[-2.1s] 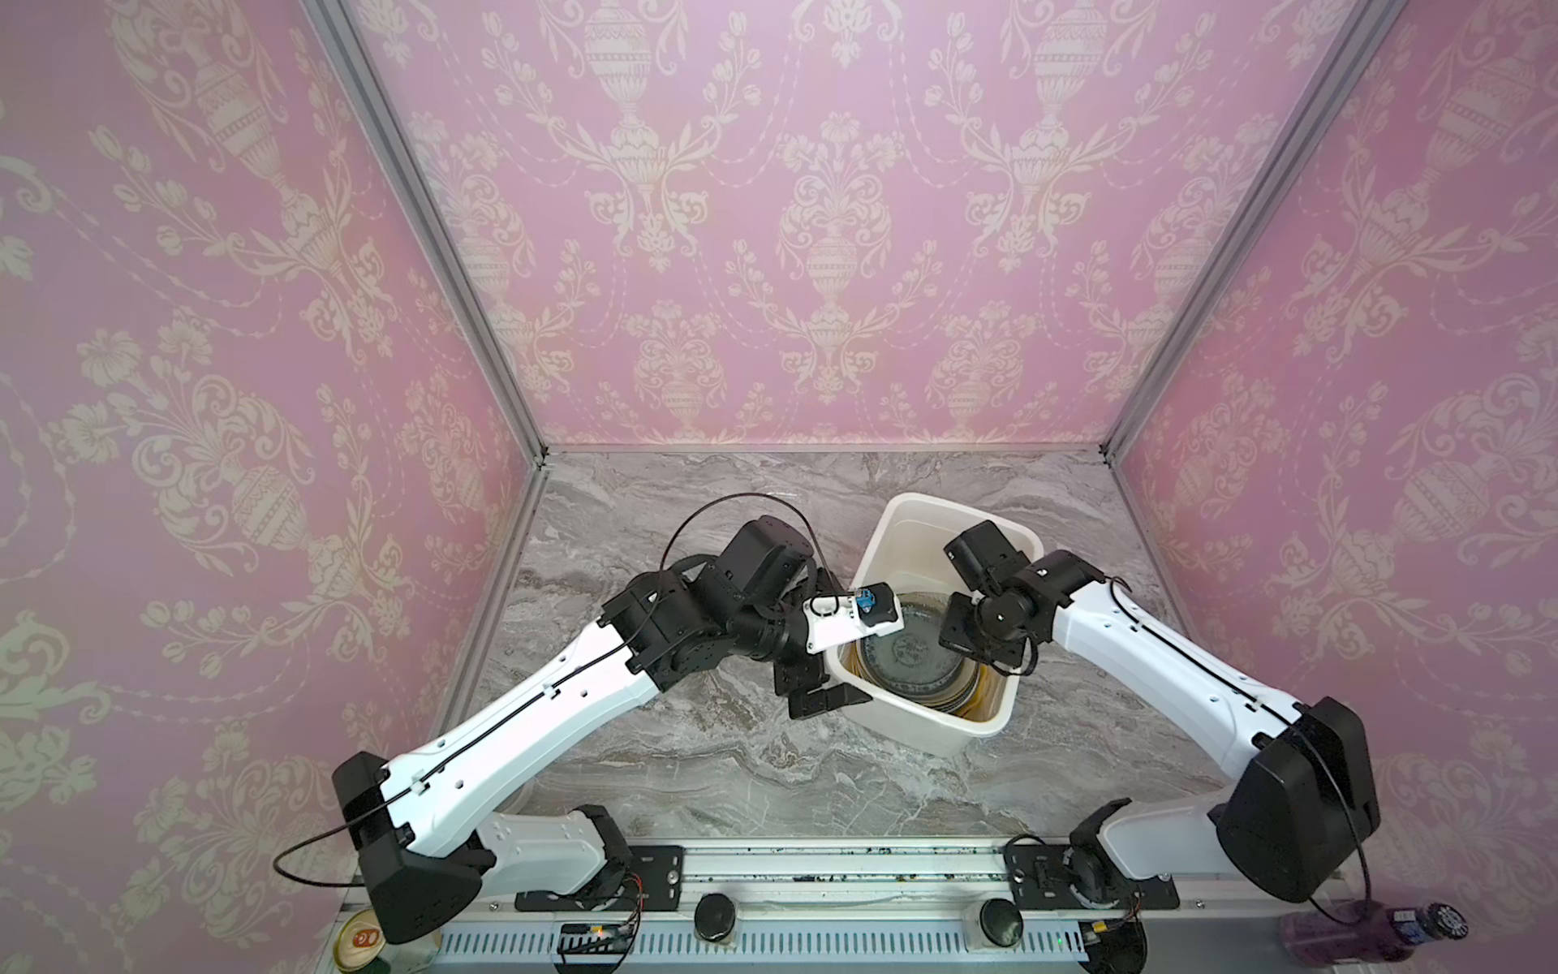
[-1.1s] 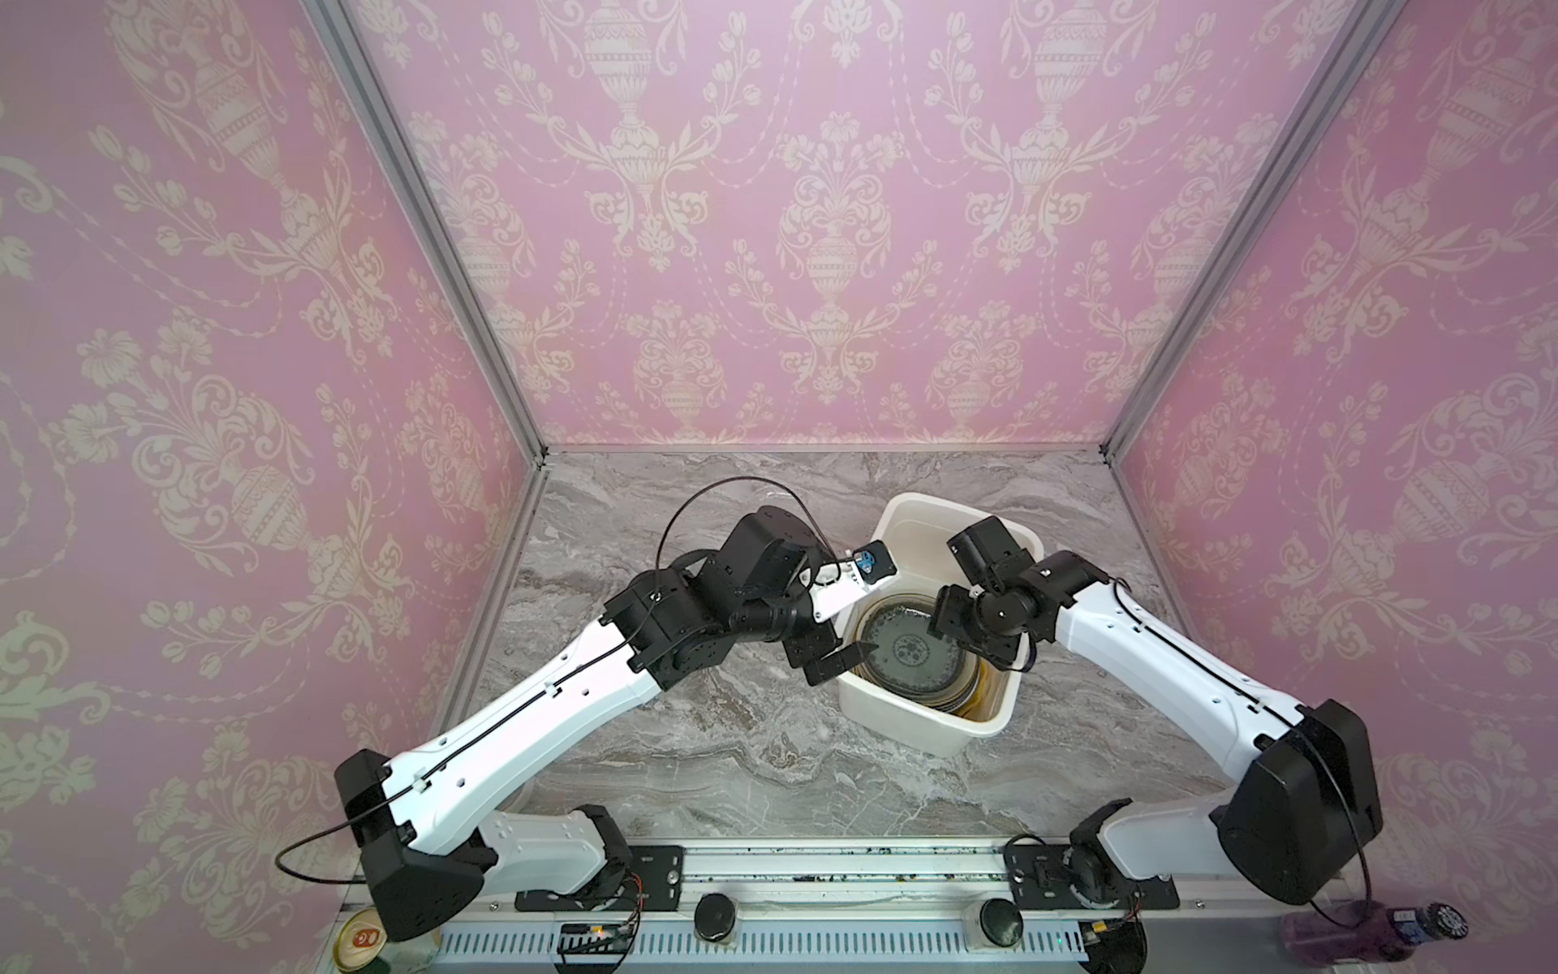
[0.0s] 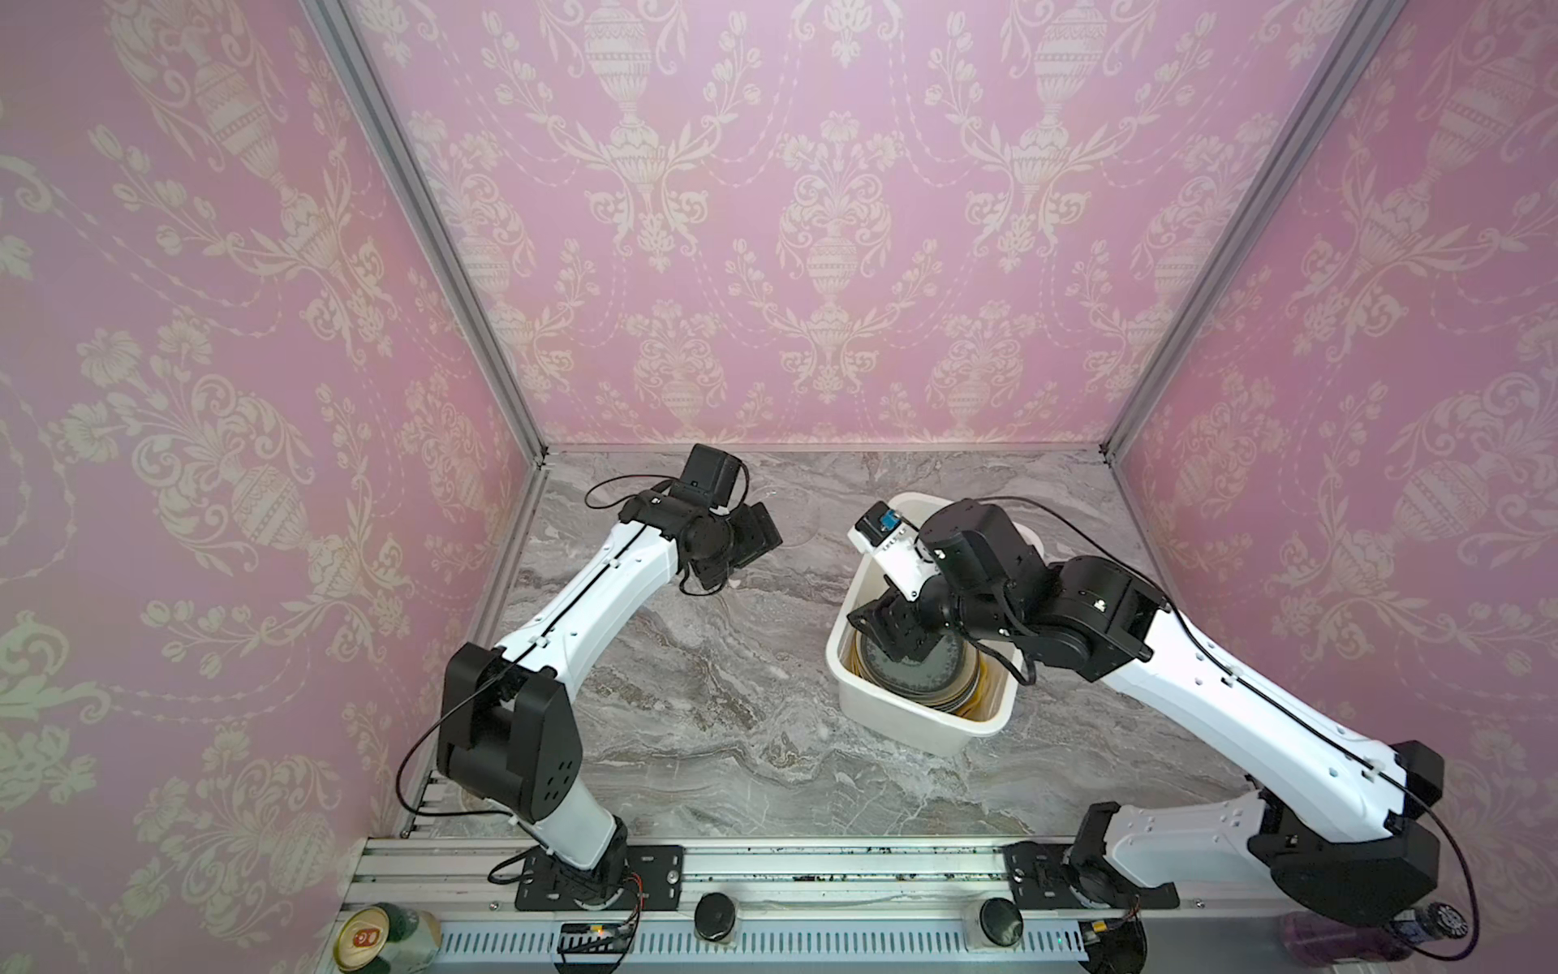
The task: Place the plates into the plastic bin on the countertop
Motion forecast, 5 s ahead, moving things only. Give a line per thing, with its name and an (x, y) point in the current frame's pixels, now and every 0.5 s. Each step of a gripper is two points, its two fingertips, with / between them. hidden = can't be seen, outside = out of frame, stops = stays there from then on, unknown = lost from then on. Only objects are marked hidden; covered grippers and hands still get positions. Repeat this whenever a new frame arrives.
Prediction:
clear glass plate: (784, 504) (784, 504) (784, 504) (784, 504) (784, 504) (779, 496) (778, 501) (795, 527) (812, 541) (827, 553) (833, 553)
robot's left gripper: (732, 568)/(776, 539) (729, 531)/(766, 509) (730, 512)/(761, 504) (732, 522)/(752, 517) (745, 520)/(747, 520) (740, 522)/(742, 521) (722, 494)/(724, 493) (762, 559)/(764, 558) (774, 566)/(776, 565) stops
robot's right gripper: (851, 619)/(885, 582) (817, 653)/(840, 600) (815, 676)/(833, 621) (807, 680)/(826, 626) (807, 676)/(829, 623) (810, 627)/(860, 568) (853, 531)/(917, 514) (869, 524)/(907, 534) (868, 541)/(885, 546) (867, 553)/(874, 555) (877, 552)/(879, 552)

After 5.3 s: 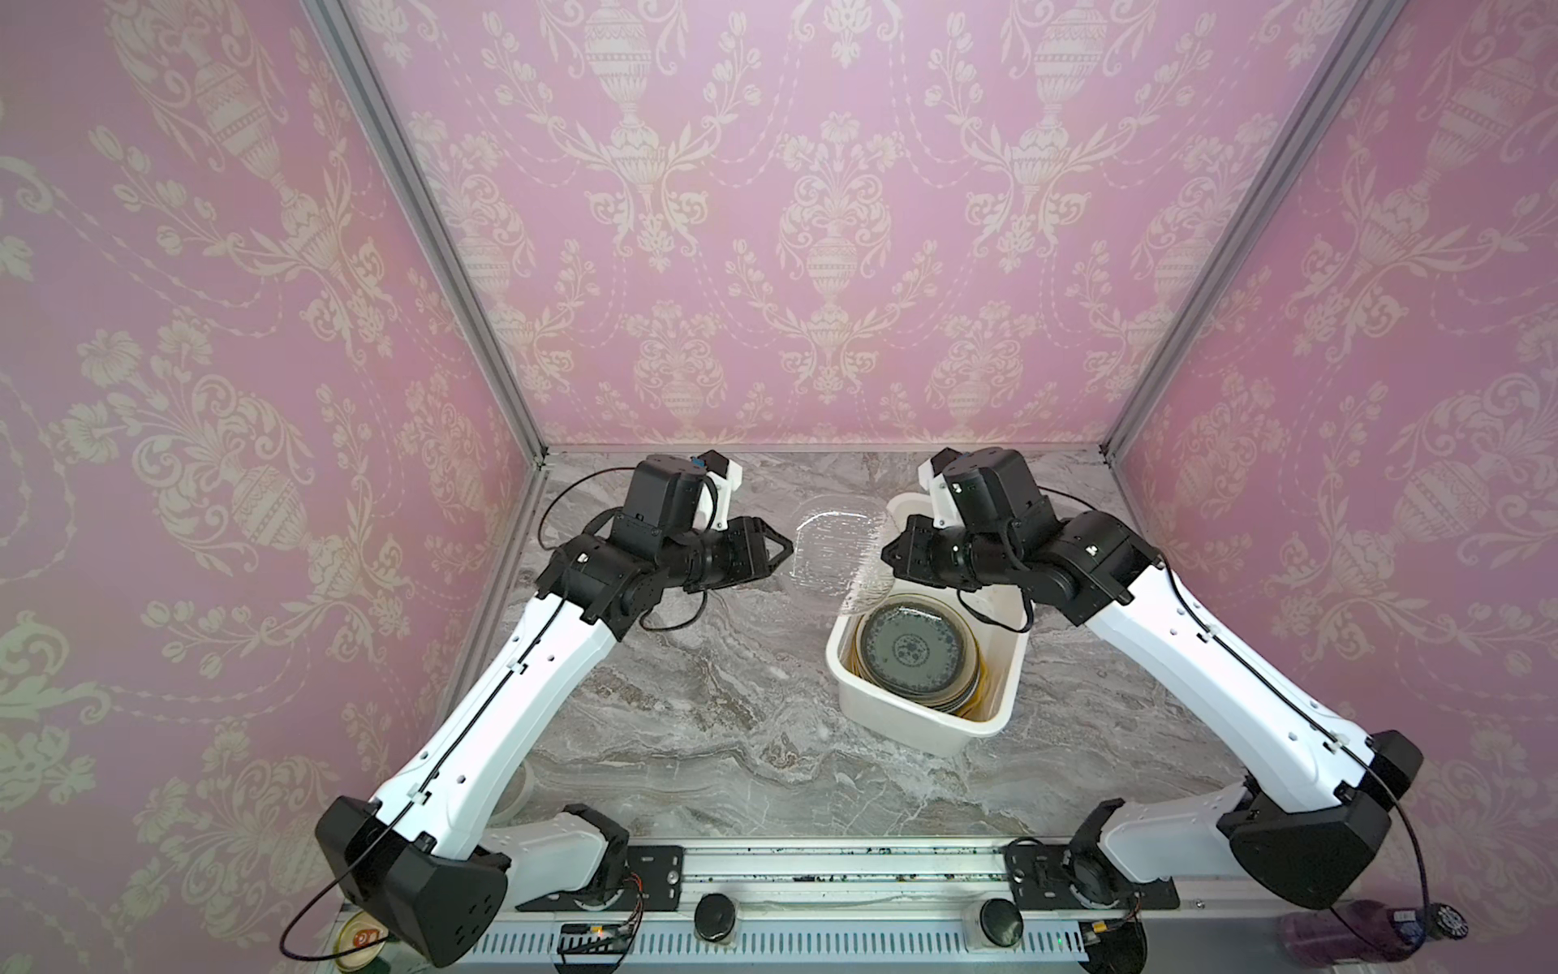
clear glass plate: (837, 553) (887, 591) (925, 625) (915, 641) (913, 645) (915, 647) (915, 646) (915, 645) (915, 645) (911, 645) (892, 645)
robot's left gripper: (768, 555)/(792, 548) (747, 521)/(793, 531) (830, 583)/(858, 649) (832, 583)/(858, 659) (832, 578)/(859, 653) (828, 561)/(861, 635) (782, 512)/(844, 557) (598, 545)/(667, 526) (599, 559)/(665, 539) (607, 554)/(673, 536) (624, 544)/(689, 532)
robot's right gripper: (885, 552)/(886, 553) (965, 575)/(967, 576) (980, 611)/(982, 611) (962, 620)/(963, 621) (956, 628)/(963, 629) (952, 625)/(973, 630) (951, 548)/(997, 557) (1039, 503)/(1097, 517) (1031, 563)/(1066, 589) (998, 583)/(1007, 588) (940, 581)/(955, 584)

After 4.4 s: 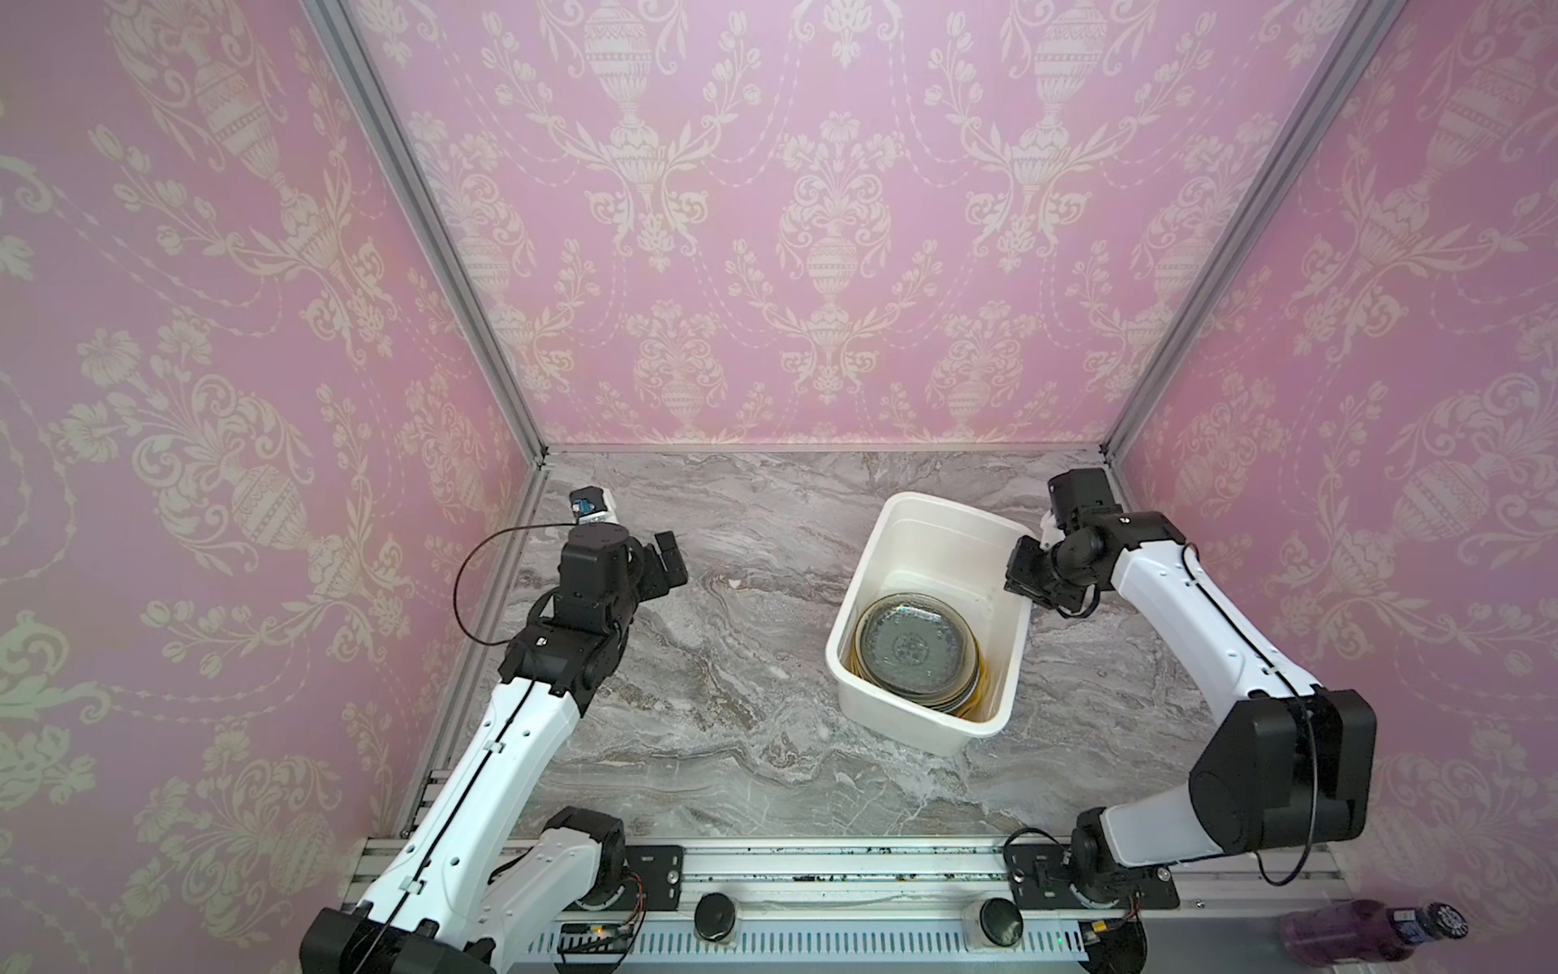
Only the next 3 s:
clear glass plate: (915, 645) (896, 645) (876, 645) stops
white plastic bin: (932, 621) (913, 620) (893, 619) stops
grey-green patterned plate: (915, 650) (897, 650) (878, 650) stops
robot's left gripper: (606, 556)/(672, 538) (618, 547)/(683, 532) (622, 539)/(687, 533) (567, 610)/(627, 592) (595, 587)/(653, 580) stops
robot's right gripper: (1004, 586)/(1015, 591) (946, 583)/(958, 586) (955, 531)/(995, 543) (1022, 600)/(1063, 609) (1010, 591)/(1049, 595) (993, 571)/(1051, 575) (993, 574)/(1051, 577)

